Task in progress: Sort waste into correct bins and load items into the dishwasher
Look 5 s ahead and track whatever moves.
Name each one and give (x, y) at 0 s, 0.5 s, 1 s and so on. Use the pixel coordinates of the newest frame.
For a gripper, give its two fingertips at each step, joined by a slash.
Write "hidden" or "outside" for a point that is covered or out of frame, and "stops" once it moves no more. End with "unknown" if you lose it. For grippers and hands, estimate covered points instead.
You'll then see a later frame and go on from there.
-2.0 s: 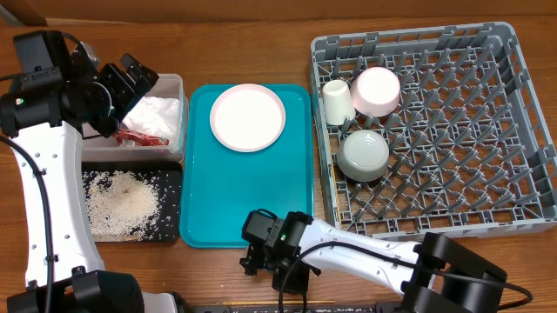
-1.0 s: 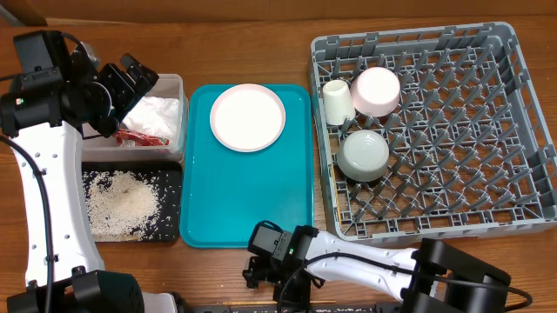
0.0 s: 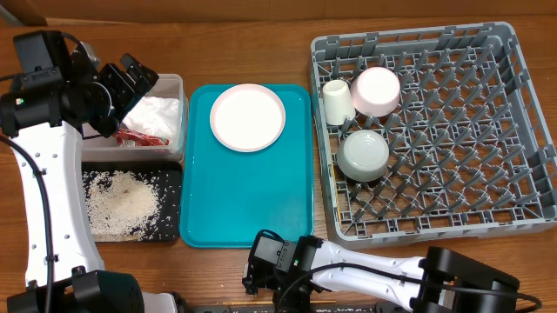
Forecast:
wooden chopstick: (279, 303) (277, 283) hidden (277, 270) (255, 224) (336, 144) (357, 153) (351, 169) (342, 175) (334, 179) (334, 179)
robot's right gripper: (287, 303)/(287, 294) (286, 289)/(286, 278) (285, 273)/(286, 267) (288, 273)/(288, 273) (259, 231)/(259, 231) (349, 152)/(349, 152) (362, 164)/(362, 164) (351, 179)/(351, 179) (341, 179)/(351, 177) (290, 104)/(300, 101) (232, 115)/(247, 106)

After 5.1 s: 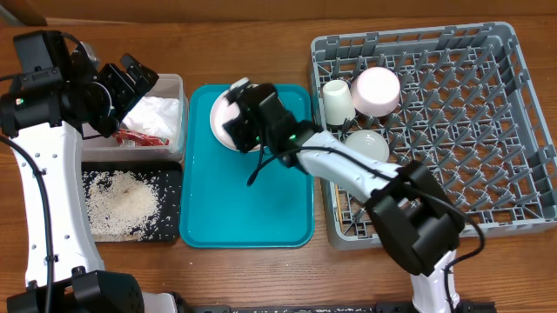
pink plate: (247, 117) (247, 117) (264, 108) (339, 57) (420, 131) (408, 130) stops
robot's right gripper: (226, 127)/(240, 117) (222, 156)/(233, 142) (223, 136)/(223, 136) (330, 57)/(330, 57) (417, 104)/(417, 104) (415, 107)/(417, 109) (425, 97)/(439, 105) (382, 84)/(432, 76) (387, 95)/(438, 87) (392, 93)/(445, 84) (465, 108)/(538, 99)

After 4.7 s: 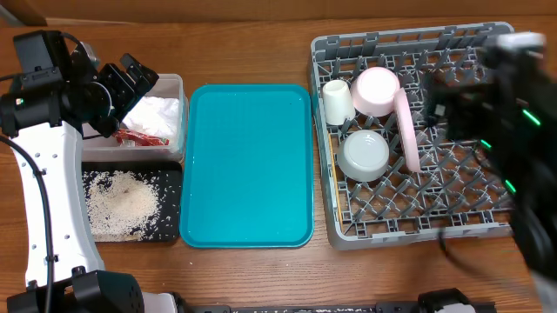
robot's left gripper: (128, 109)/(156, 76) (128, 109)/(156, 76) (128, 109)/(156, 76) (128, 109)/(156, 76) (128, 109)/(156, 76) (128, 109)/(156, 76) (128, 109)/(156, 76) (125, 109)/(154, 75) (106, 169)/(146, 138) (136, 178)/(174, 164) (147, 191)/(187, 181)
robot's right gripper: (425, 77)/(490, 69) (441, 141)/(498, 135) (413, 169)/(458, 161) (400, 178)/(440, 174) stops

